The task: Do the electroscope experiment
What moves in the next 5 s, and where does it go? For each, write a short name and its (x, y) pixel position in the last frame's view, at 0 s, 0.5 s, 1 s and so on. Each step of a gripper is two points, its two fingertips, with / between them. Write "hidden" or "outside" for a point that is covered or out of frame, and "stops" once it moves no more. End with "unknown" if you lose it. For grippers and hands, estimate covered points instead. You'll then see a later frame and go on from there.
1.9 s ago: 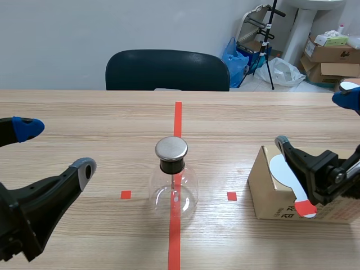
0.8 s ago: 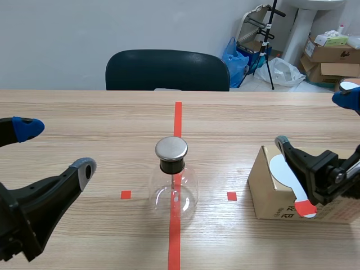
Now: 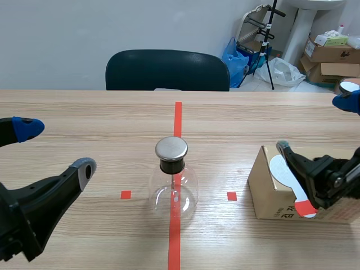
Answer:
robot's left gripper: (46, 129)/(92, 161) (46, 129)/(92, 161) (47, 129)/(92, 161) (59, 139)/(77, 152) (52, 131)/(96, 166) stops
robot's right gripper: (282, 149)/(332, 109) (287, 197)/(329, 139) (314, 240)/(355, 170) (323, 259)/(359, 189) (311, 268)/(342, 212) (294, 244)/(321, 199) (291, 229)/(317, 188) (293, 224)/(319, 183) (289, 225)/(313, 183) (298, 210)/(303, 201) (300, 206)/(300, 205)

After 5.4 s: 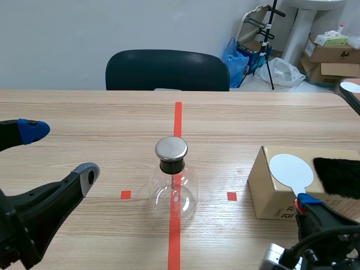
white round paddle with red-taped handle: (294, 180) (294, 180) (294, 180) (294, 180) (294, 180) (294, 180) (294, 180) (297, 161) (300, 142) (280, 127) (261, 128)
robot's left gripper: (52, 131)/(96, 166) (52, 131)/(96, 166) (52, 131)/(96, 166) (52, 131)/(96, 166) (52, 131)/(96, 166) (52, 131)/(96, 166) (52, 132)/(96, 167) (52, 132)/(96, 167) (52, 132)/(96, 167) (86, 170)/(86, 170) (98, 212)/(98, 212)
robot's right gripper: (300, 206)/(300, 205) (300, 206)/(300, 205) (301, 205)/(301, 205) (301, 205)/(301, 205) (301, 205)/(301, 205) (301, 205)/(301, 205) (301, 205)/(301, 205) (300, 205)/(301, 204) (304, 165)/(304, 164) (283, 150)/(283, 150) (265, 138)/(266, 137)

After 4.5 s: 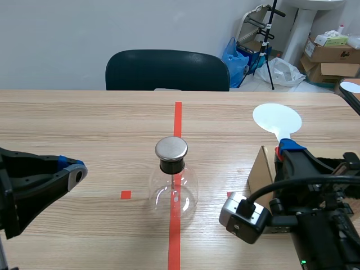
white round paddle with red-taped handle: (280, 127) (261, 128) (247, 129) (242, 129) stops
robot's left gripper: (86, 170)/(86, 170) (98, 212)/(98, 212) (135, 194)/(135, 194) (136, 196)/(136, 196) stops
robot's right gripper: (283, 150)/(283, 150) (265, 138)/(266, 137) (252, 149)/(252, 149) (245, 150)/(246, 149) stops

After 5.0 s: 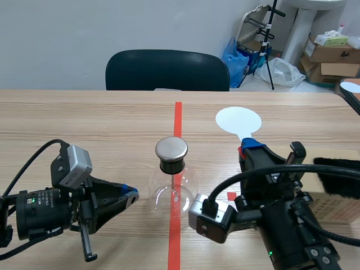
white round paddle with red-taped handle: (241, 129) (241, 129) (199, 138) (191, 142) (182, 146) (178, 148) (216, 136) (261, 127) (262, 127) (219, 135) (184, 145)
robot's right gripper: (246, 150)/(246, 149) (245, 150)/(245, 149) (210, 160)/(210, 160) (190, 171)/(190, 170) (190, 171)/(190, 170) (190, 171)/(190, 170) (223, 156)/(223, 155) (268, 148)/(268, 147) (273, 148)/(273, 147) (225, 155)/(225, 154) (193, 169)/(193, 168)

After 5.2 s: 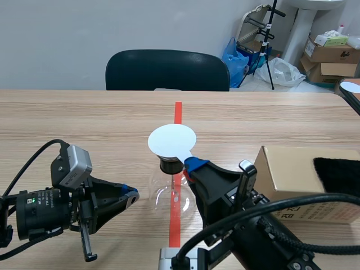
white round paddle with red-taped handle: (177, 148) (177, 148) (184, 146) (217, 134) (241, 131) (265, 127) (270, 127) stops
robot's right gripper: (191, 171)/(191, 170) (191, 171)/(191, 170) (191, 170)/(191, 170) (232, 153)/(233, 152) (267, 148)/(267, 147) (271, 148)/(272, 147) stops

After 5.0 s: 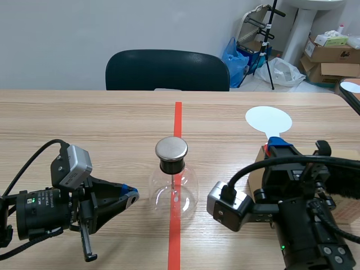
white round paddle with red-taped handle: (271, 127) (271, 127) (271, 127) (279, 127) (301, 128) (331, 134) (359, 151) (358, 173) (357, 182) (358, 184) (350, 188)
robot's left gripper: (138, 196)/(138, 196) (138, 196)/(138, 196) (138, 196)/(138, 196) (138, 196)/(138, 196) (138, 196)/(138, 196) (138, 197)/(138, 197) (127, 192)/(127, 192) (74, 202)/(74, 202) (76, 203)/(76, 203) (67, 159)/(80, 247) (67, 159)/(81, 247)
robot's right gripper: (272, 148)/(272, 148) (272, 148)/(272, 148) (272, 148)/(272, 148) (271, 149)/(272, 149) (305, 149)/(306, 148) (339, 159)/(340, 158) outside outside outside outside (355, 218)/(356, 218)

